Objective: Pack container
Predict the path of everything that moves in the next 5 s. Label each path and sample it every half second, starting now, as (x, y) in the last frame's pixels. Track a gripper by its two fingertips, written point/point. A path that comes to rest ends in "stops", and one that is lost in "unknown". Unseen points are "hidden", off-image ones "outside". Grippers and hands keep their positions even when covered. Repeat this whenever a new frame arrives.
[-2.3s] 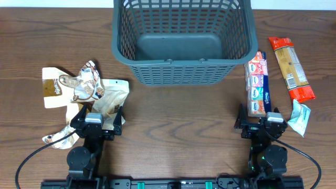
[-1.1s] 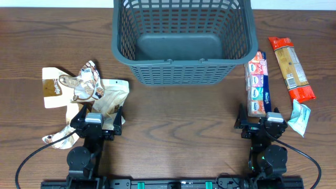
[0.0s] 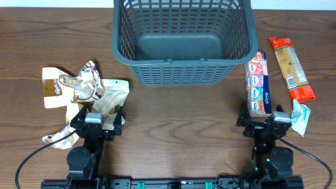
multicolour Kleenex tissue multipack: (258, 84) (258, 84) (258, 84) (258, 84) (260, 84) (262, 82) (285, 36) (239, 20) (219, 31) (199, 43) (179, 54)
robot's right gripper: (249, 101)/(278, 105) (279, 75)/(314, 83) (269, 70)/(298, 76) (255, 83)/(279, 84) (248, 89)/(269, 88) (257, 86)/(260, 86) (282, 32)/(287, 32) (220, 6)/(225, 0) (182, 33)/(182, 28) (185, 63)/(185, 58) (195, 15)/outside

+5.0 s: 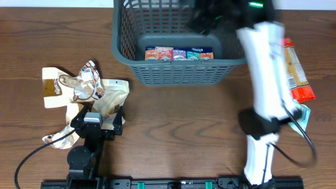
spaghetti packet with red ends: (291, 69) (291, 69) (291, 69) (291, 69) (291, 69) (292, 69) (287, 47) (285, 12) (220, 16) (189, 43) (184, 67)
robot's right gripper: (195, 15)/outside (304, 6)/outside (297, 45)/(324, 41) (287, 65)/(310, 63) (285, 70)/(308, 69) (283, 74)/(304, 73) (282, 66)/(283, 66) outside (219, 17)/(220, 16) (198, 46)/(199, 45) (195, 67)/(199, 46)

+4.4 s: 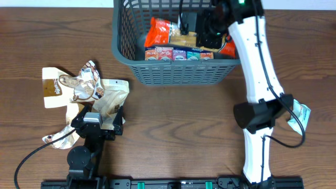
spaghetti packet with red ends: (190, 40) (185, 64) (182, 69) stops
small teal packet: (299, 118) (299, 118) (299, 118) (299, 118) (299, 118) (299, 118) (299, 118) (299, 117) (305, 94) (273, 39) (223, 30)
robot's right gripper: (199, 43)/(199, 42) (195, 67)/(198, 46) (233, 23)/outside (317, 42)/outside (303, 93)/(335, 108) (303, 107)/(330, 124) (297, 107)/(320, 122) (293, 113)/(308, 123) (300, 106)/(300, 106) (291, 10)/(292, 9) (208, 26)/(209, 25)

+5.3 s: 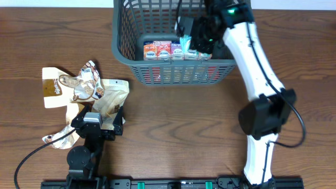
small teal packet: (190, 44) (188, 55) (188, 61) stops
plain beige pouch: (110, 104) (110, 104) (110, 104) (110, 104) (110, 104) (110, 105) (109, 106) (102, 85) (89, 45) (102, 22) (124, 25)
cream and brown printed snack bag: (74, 86) (74, 86) (74, 86) (74, 86) (74, 86) (74, 86) (73, 85) (71, 85) (67, 85) stops
robot's left gripper: (89, 105)/(117, 108) (89, 105)/(117, 108) (72, 100)/(104, 98) (77, 82)/(108, 81) (89, 102)/(114, 102) (97, 112)/(120, 111) (102, 111)/(117, 111) (107, 104)/(108, 104) (91, 53)/(91, 53) (92, 28)/(93, 28) (169, 7)/(170, 7)
robot's right gripper: (193, 45)/(193, 44) (188, 62)/(194, 40) outside (291, 22)/(323, 18) (283, 30)/(312, 29) (283, 31)/(312, 30) (282, 34)/(311, 33) stops

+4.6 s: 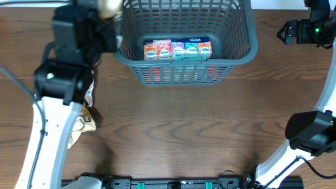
plain beige pouch: (108, 17) (130, 27) (151, 38) (169, 46) stops
cream and brown printed snack bag: (66, 85) (66, 85) (66, 85) (66, 85) (66, 85) (66, 85) (66, 85) (66, 85) (67, 84) (69, 81) (69, 61)
robot's left gripper: (107, 21)/(107, 21) (178, 19)/(178, 19) (170, 27)/(178, 51) outside/(144, 25) (21, 59)/(59, 53) (48, 81)/(61, 56) (64, 89)/(70, 65) (66, 95)/(69, 72) (70, 93)/(73, 73) (75, 82)/(76, 81) (68, 59)/(68, 58)

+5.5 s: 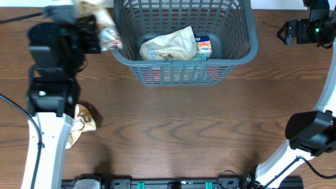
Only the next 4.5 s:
cream and brown printed snack bag: (94, 21) (135, 9) (164, 26) (167, 42) stops
robot's left gripper: (92, 17)/(93, 17) outside (156, 15)/(156, 15) (140, 21)/(158, 36) (53, 38)/(92, 52) (42, 95)/(78, 97) (51, 137)/(86, 135) (59, 131)/(90, 137) (57, 124)/(86, 129) (49, 125)/(78, 130)
robot's right gripper: (282, 34)/(310, 31) (282, 34)/(310, 31) (282, 34)/(310, 31) (282, 34)/(310, 31) (282, 34)/(310, 31) (282, 32)/(310, 29) (282, 26)/(311, 23) stops

